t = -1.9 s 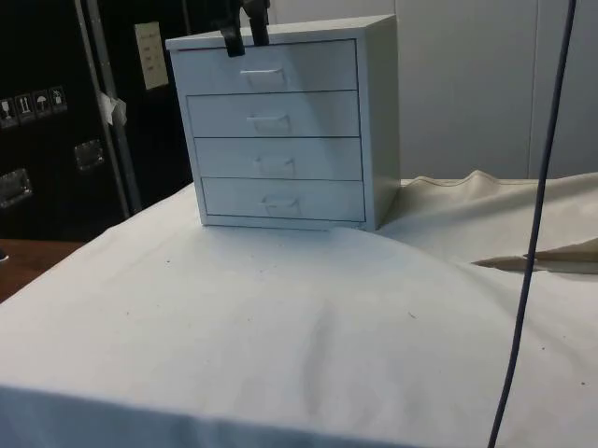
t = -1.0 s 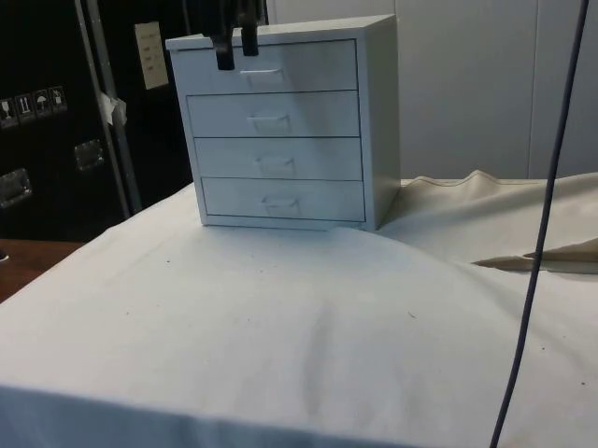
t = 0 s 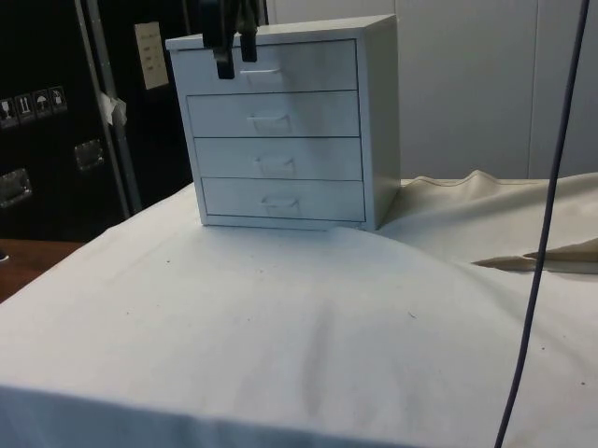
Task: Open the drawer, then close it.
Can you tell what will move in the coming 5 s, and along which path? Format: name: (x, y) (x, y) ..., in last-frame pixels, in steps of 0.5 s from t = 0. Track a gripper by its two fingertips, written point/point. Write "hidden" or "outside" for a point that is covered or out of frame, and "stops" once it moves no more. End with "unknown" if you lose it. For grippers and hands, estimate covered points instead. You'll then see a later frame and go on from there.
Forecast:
white metal drawer: (268, 68) (268, 68) (268, 68) (268, 68) (268, 68) (268, 68) (268, 68) (268, 68) (264, 72) (262, 72) (255, 75)
black robot gripper: (226, 77)/(249, 60) (230, 81)/(250, 58) (236, 86)/(254, 59) (242, 90)/(259, 61) (245, 94)/(261, 64) (246, 98)/(262, 67) (247, 100)/(262, 67) (249, 101)/(259, 70) (254, 91)/(256, 85) (248, 91)/(249, 84) (235, 96)/(237, 90)

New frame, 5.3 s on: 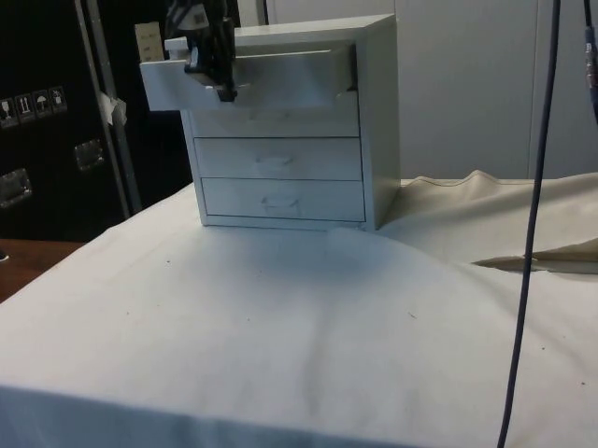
white metal drawer: (250, 77) (246, 79) (242, 82) (244, 94) (247, 101) stops
black robot gripper: (227, 100)/(230, 93) (217, 106)/(220, 100) (209, 113)/(213, 107) (203, 120)/(212, 104) (194, 127)/(214, 91) (188, 147)/(212, 101) (186, 173)/(211, 125) (189, 189)/(215, 144) (189, 189)/(215, 144) (199, 185)/(212, 162) (211, 169)/(214, 163)

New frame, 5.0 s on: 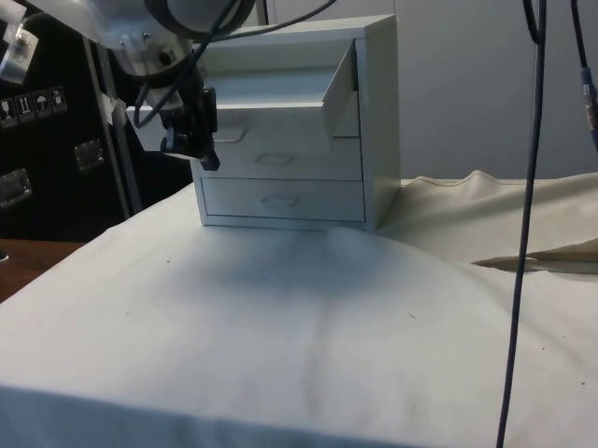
white metal drawer: (247, 101) (247, 98) (246, 88) (247, 82) (250, 79) (253, 75) (259, 69) (264, 66) stops
black robot gripper: (211, 169)/(214, 163) (216, 153)/(219, 147) (213, 132)/(216, 127) (214, 119)/(217, 113) (218, 113)/(221, 108) (223, 104)/(226, 99) (230, 91)/(232, 86) (238, 86)/(240, 81) (244, 85)/(246, 79) (245, 90)/(247, 85) (247, 91)/(249, 86)

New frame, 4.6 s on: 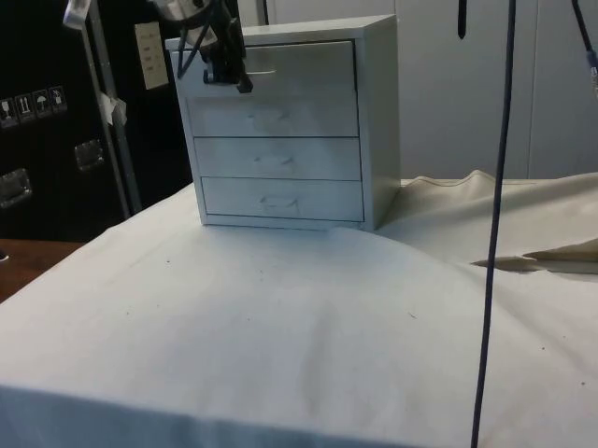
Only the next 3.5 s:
black robot gripper: (246, 91)/(248, 86) (247, 91)/(249, 86) (248, 89)/(249, 84) (239, 92)/(241, 86) (227, 100)/(230, 95) (216, 110)/(222, 100) (206, 119)/(220, 98) (198, 126)/(219, 96)

